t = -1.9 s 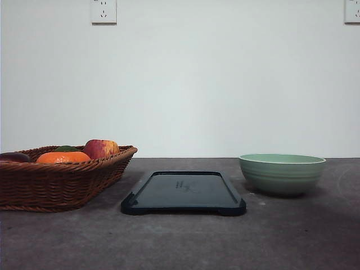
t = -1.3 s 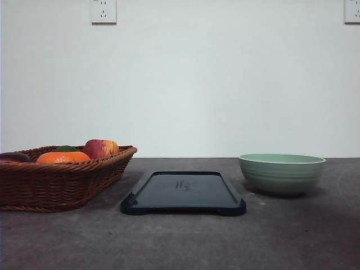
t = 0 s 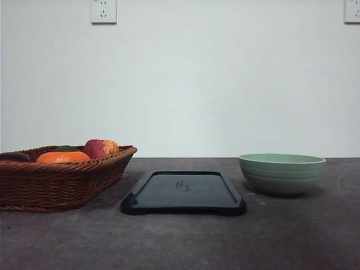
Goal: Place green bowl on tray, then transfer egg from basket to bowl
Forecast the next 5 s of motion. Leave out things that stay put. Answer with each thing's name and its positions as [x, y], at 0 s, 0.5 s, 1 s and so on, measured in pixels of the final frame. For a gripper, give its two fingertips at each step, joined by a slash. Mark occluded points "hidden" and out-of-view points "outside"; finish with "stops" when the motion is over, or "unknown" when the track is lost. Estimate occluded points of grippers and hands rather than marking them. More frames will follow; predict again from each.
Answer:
green bowl: [282, 174] [282, 174] [282, 174] [282, 174] [282, 174] [282, 174] [280, 157] [224, 122] [188, 145] [184, 166] [184, 169]
robot's left gripper: outside outside outside/[1, 87] outside/[17, 77] outside/[18, 76] [4, 81]/[23, 72] stops
robot's right gripper: outside outside [345, 109]/[357, 112] [333, 106]/[355, 113] [307, 133]/[327, 138] [309, 166]/[317, 167] [314, 159]/[315, 159] [254, 112]/[254, 112] [214, 142]/[214, 142] [210, 164]/[216, 166] [210, 132]/[220, 134]

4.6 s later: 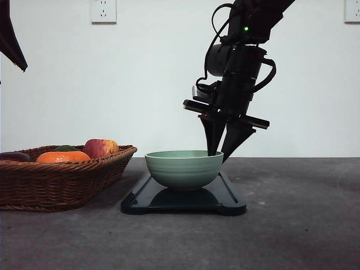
robot's left gripper: [4, 80]/[23, 71] [4, 80]/[23, 71] [3, 81]/[22, 72] [4, 82]/[23, 72] [30, 97]/[49, 91] [44, 142]/[67, 138] [52, 159]/[74, 156] [54, 175]/[76, 173] [56, 175]/[77, 173] [57, 175]/[79, 172] [57, 182]/[73, 180]
robot's right gripper: [208, 164]/[217, 166] [211, 123]/[221, 125] [228, 109]/[239, 111] [270, 96]/[282, 99] [289, 109]/[301, 112] [287, 108]/[299, 111] [284, 106]/[296, 109] stops

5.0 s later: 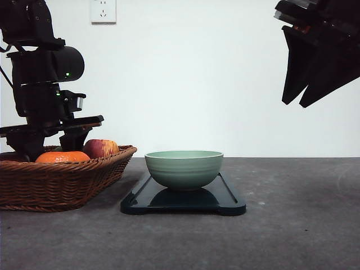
brown egg: hidden hidden [69, 137] [122, 101] [161, 111] [177, 148] [180, 161] [182, 163] [184, 164] [187, 165] hidden
robot's left gripper: [57, 182]/[73, 180] [59, 181]/[71, 180] [61, 138]/[73, 136] [121, 103]/[132, 99] [163, 112]/[174, 109] [178, 158]/[190, 157] [183, 174]/[194, 173] [185, 171]/[200, 170] [186, 174]/[202, 173] [190, 174]/[206, 173] [192, 175]/[212, 174]
robot's right gripper: [283, 105]/[295, 107] [283, 105]/[295, 108] [283, 105]/[295, 108] [283, 105]/[295, 107] [284, 106]/[296, 108] [289, 110]/[301, 113] stops

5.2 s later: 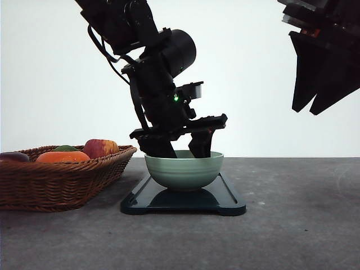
robot's left gripper: [190, 176]/[210, 175] [159, 125]/[179, 122] [81, 96]/[104, 89] [21, 101]/[47, 93] [28, 102]/[28, 102] outside outside outside stops
robot's right gripper: [293, 113]/[305, 116] [293, 113]/[305, 115] [293, 113]/[305, 115] [297, 116]/[309, 118] [295, 113]/[296, 113] [295, 113]/[296, 113] [295, 113]/[296, 113] [295, 113]/[296, 113] [295, 112]/[296, 113] [318, 79]/[319, 79] outside

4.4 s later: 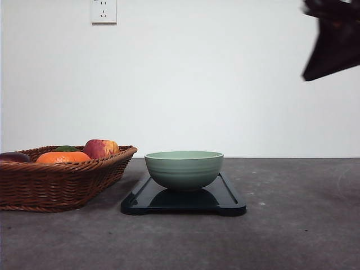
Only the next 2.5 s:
robot's right gripper: [300, 80]/[301, 80] outside outside outside stops

